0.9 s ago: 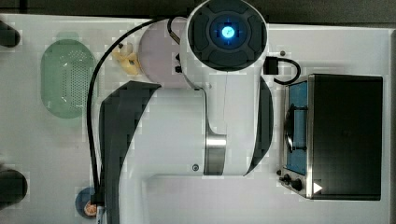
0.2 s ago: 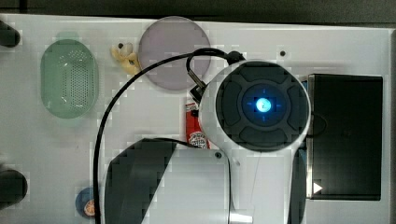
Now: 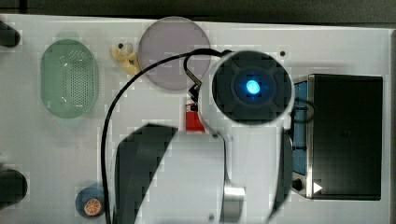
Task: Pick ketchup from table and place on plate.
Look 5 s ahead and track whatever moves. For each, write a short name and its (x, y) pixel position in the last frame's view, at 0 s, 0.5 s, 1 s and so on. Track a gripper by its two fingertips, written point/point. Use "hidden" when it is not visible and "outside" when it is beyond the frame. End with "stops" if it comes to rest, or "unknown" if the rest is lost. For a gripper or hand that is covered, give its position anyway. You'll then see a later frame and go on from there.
red ketchup bottle: (196, 128) hidden hidden (196, 128) (196, 128) (197, 125) (197, 121) (195, 115) hidden hidden hidden
gripper: (234, 131)/(204, 102) (217, 131)/(186, 120) (215, 134)/(187, 132) (214, 131)/(188, 131) (210, 137)/(185, 138) (206, 138)/(188, 139) (208, 132)/(190, 133) (208, 126)/(188, 127) (207, 117)/(184, 119) (200, 75)/(176, 78) (198, 66)/(176, 66)

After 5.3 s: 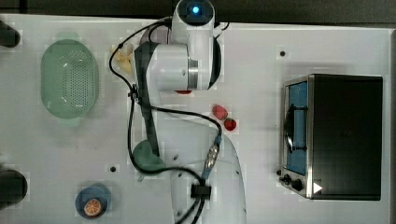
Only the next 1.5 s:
gripper: (196, 68)/(176, 66) (193, 61)/(169, 57) (192, 58)/(165, 50) (199, 59)/(170, 38)

